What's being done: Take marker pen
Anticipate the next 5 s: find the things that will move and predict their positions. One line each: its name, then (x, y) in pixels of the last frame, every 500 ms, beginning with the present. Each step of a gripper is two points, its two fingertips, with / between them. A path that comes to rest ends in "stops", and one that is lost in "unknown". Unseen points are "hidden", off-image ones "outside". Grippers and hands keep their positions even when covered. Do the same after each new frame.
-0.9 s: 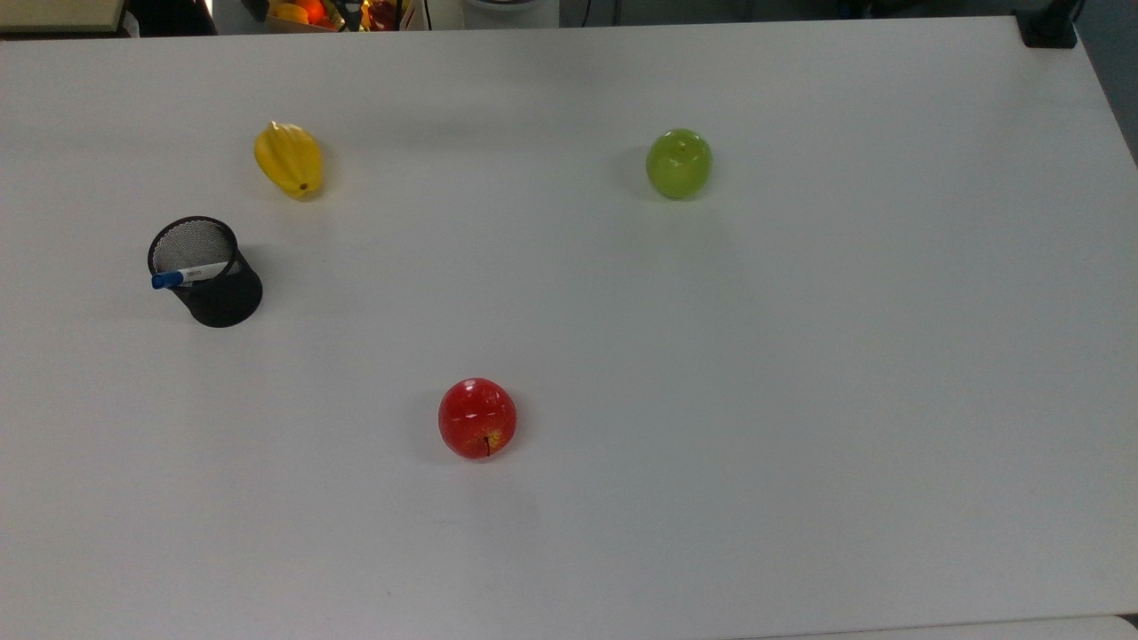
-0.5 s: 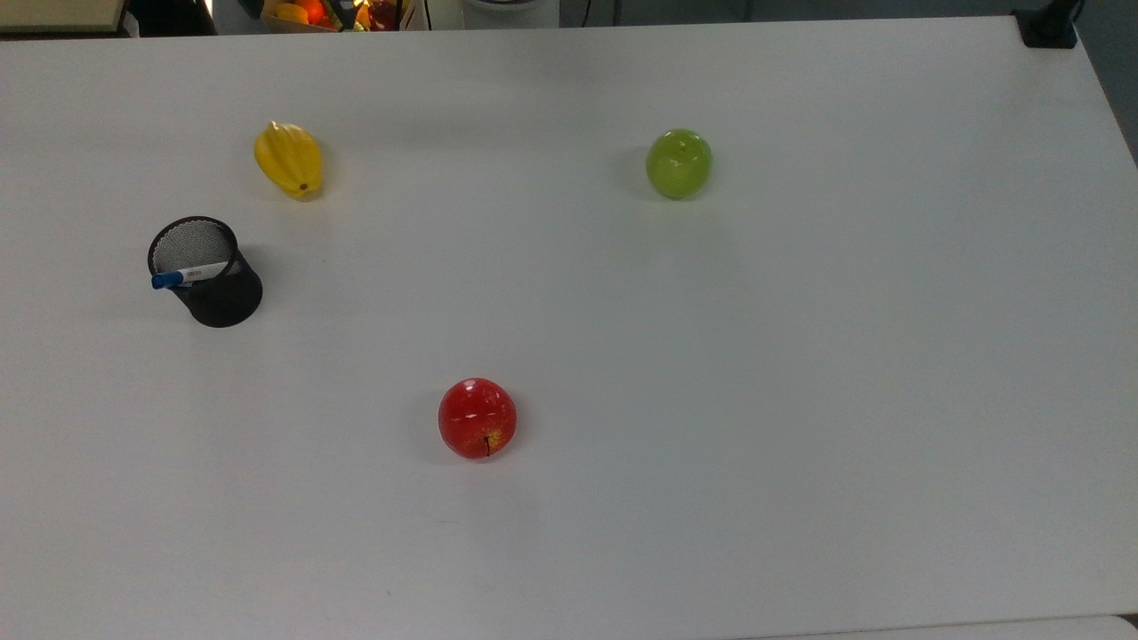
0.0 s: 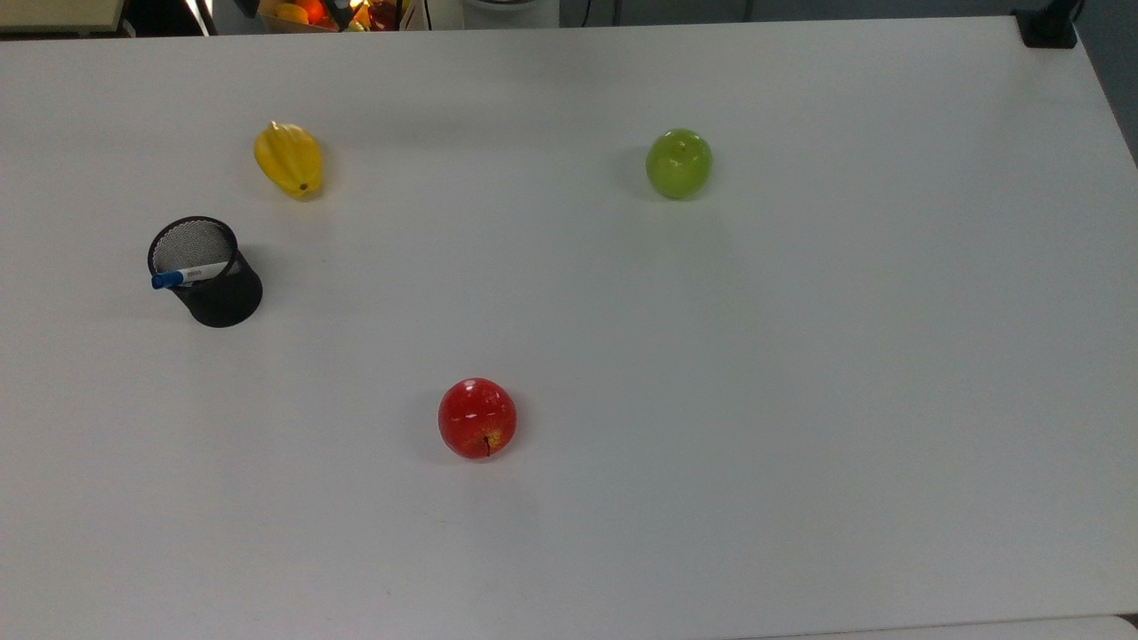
white marker pen with blue cap: (194, 274) (194, 274) (194, 274) (194, 274) (194, 274) (193, 273) (189, 270) (177, 265) (180, 226) (314, 179) (407, 149)
gripper: (257, 13)/(342, 22) (159, 25)/(240, 45) (75, 110)/(146, 142) (70, 182)/(132, 218) (112, 238)/(169, 271) (125, 267)/(161, 288) (133, 278)/(146, 286) (120, 273)/(132, 280) (80, 224)/(92, 231) (223, 182)/(236, 187) (408, 175)/(423, 176)

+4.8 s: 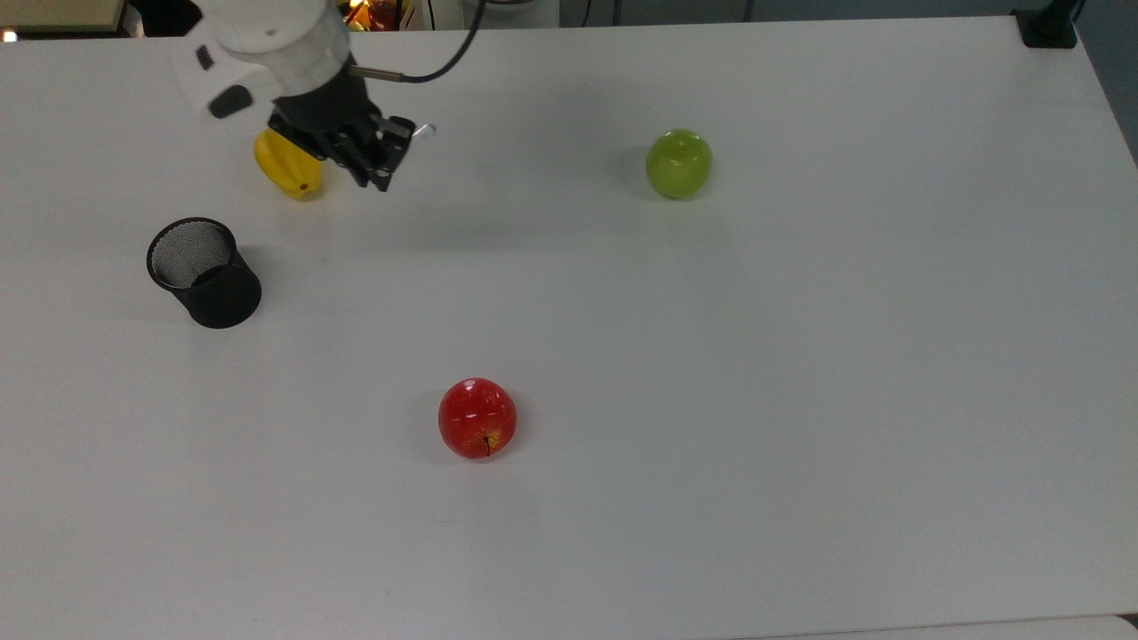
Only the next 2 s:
white marker pen with blue cap: (407, 149) hidden hidden (511, 185) (507, 185)
gripper: (366, 181)/(380, 183) (469, 195)/(483, 195) (490, 216)/(513, 216) (440, 214)/(514, 217) (300, 119)/(386, 134)

